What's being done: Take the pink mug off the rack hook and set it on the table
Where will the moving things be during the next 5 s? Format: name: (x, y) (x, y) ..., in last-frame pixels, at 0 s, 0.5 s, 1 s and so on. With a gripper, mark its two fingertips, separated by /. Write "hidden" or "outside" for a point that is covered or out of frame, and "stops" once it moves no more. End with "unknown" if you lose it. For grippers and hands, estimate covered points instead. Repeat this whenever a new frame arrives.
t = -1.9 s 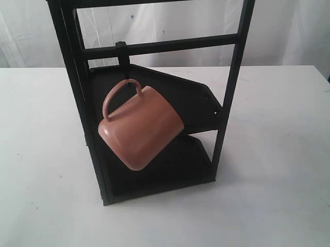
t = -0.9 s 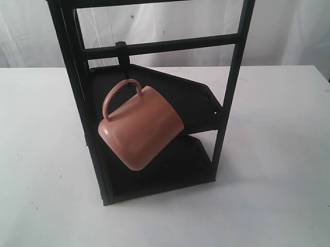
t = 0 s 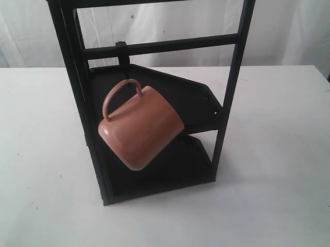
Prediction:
pink mug: (140, 127) (140, 127) (140, 127) (140, 127) (140, 127) (140, 127) (140, 127) (140, 127) (140, 127) (132, 130) (135, 126)
robot's right gripper: outside outside outside (248, 111)/(248, 111) (184, 98)/(184, 98) (176, 116)/(176, 116) (176, 105)/(180, 101) (160, 115)/(176, 101) (152, 118)/(167, 104) (138, 142)/(151, 122) (147, 136)/(148, 134)

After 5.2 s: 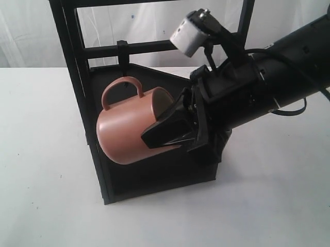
pink mug: (137, 124) (136, 122) (131, 117) (126, 112) (110, 163) (98, 204) (105, 202) (112, 201) (84, 177) (80, 211) (80, 213)
robot's right gripper: (147, 137)/(148, 135) (146, 136)/(147, 134) (141, 131)/(142, 129) (140, 127)/(141, 124) (145, 207)/(146, 204) outside (116, 234)/(116, 230) (101, 229)/(102, 225) (65, 199)/(68, 196) (62, 230)/(64, 228) (65, 232)/(67, 230)

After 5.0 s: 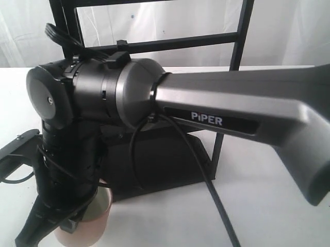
robot's right gripper: (65, 232)/(67, 230) (69, 233)/(71, 230) (68, 238)/(74, 227) (74, 240)/(82, 221) (63, 189)/(76, 167) (208, 167)/(214, 147) outside outside outside outside outside

